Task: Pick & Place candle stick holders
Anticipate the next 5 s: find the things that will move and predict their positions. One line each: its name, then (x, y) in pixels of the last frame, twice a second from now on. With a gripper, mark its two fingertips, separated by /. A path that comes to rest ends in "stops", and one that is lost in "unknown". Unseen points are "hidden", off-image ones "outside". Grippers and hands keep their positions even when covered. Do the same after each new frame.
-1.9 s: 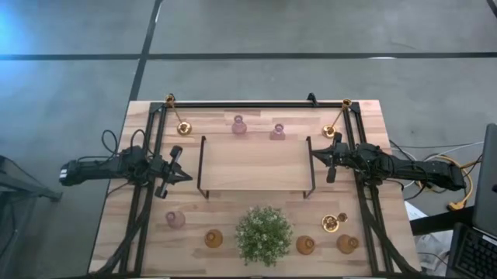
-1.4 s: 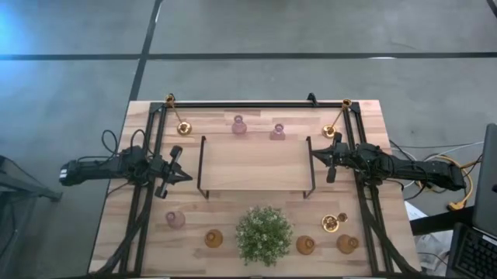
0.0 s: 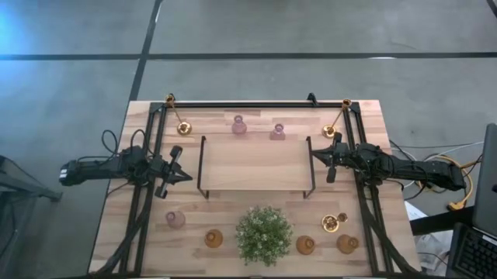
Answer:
robot's right gripper: (310, 152)/(310, 152) (310, 152)/(310, 152) (310, 152)/(310, 152) (310, 152)/(310, 152) (310, 152)/(310, 152) (312, 145)/(312, 145) (330, 118)/(331, 118) (306, 112)/(309, 106) (290, 118)/(293, 111) (281, 124)/(282, 118) (278, 120)/(280, 114)

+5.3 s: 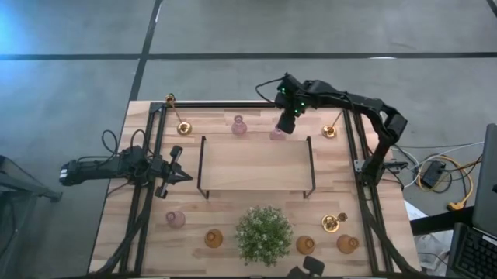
pink glass candle holder: (277, 133) (278, 133) (280, 132) (281, 123) (282, 115) (283, 123) (280, 144) stops
robot's right gripper: (281, 120)/(284, 115) (281, 128)/(283, 123) (281, 128)/(281, 127) (283, 117)/(283, 117) (291, 103)/(291, 102) (289, 121)/(289, 120) (283, 141)/(283, 140) (279, 145)/(279, 144) (277, 140)/(277, 139) stops

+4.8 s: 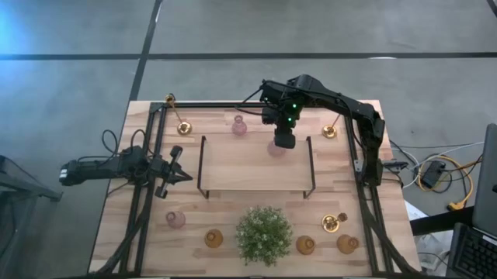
robot's right gripper: (277, 141)/(277, 136) (278, 141)/(278, 134) (292, 132)/(293, 125) (319, 132)/(323, 129) (330, 134)/(334, 132) (334, 131)/(340, 130) (333, 124)/(342, 123) (334, 119)/(344, 118) (333, 116)/(343, 115) stops

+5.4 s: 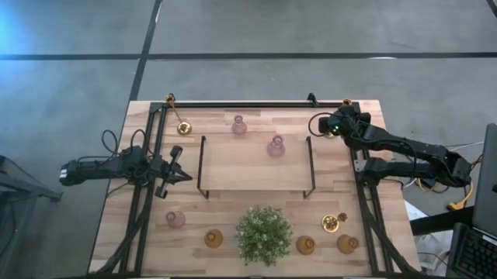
tall gold candlestick holder: (336, 119) (336, 119) (337, 119) (338, 115) (331, 110) (317, 118) (306, 125) (302, 131) stops
robot's right gripper: (334, 112)/(342, 112) (338, 112)/(338, 112) (336, 113)/(336, 113) (337, 108)/(337, 108) (337, 98)/(337, 98) (320, 107)/(320, 107) (303, 122)/(303, 122) (298, 128)/(298, 128) (297, 130)/(297, 130) (302, 128)/(302, 128) (301, 128)/(301, 128)

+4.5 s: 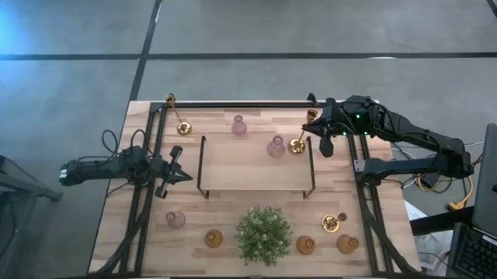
robot's left gripper: (192, 178)/(192, 179) (192, 178)/(192, 179) (192, 178)/(192, 179) (192, 178)/(192, 179) (192, 178)/(192, 179) (192, 178)/(192, 179) (192, 178)/(192, 179) (191, 178)/(191, 178) (189, 171)/(189, 172) (188, 141)/(188, 142) (179, 123)/(184, 127)
robot's right gripper: (302, 128)/(302, 128) (301, 128)/(301, 128) (299, 128)/(300, 125) (302, 133)/(304, 123) (321, 135)/(324, 125) (334, 149)/(335, 141) (337, 143)/(337, 143) (338, 139)/(338, 138) stops

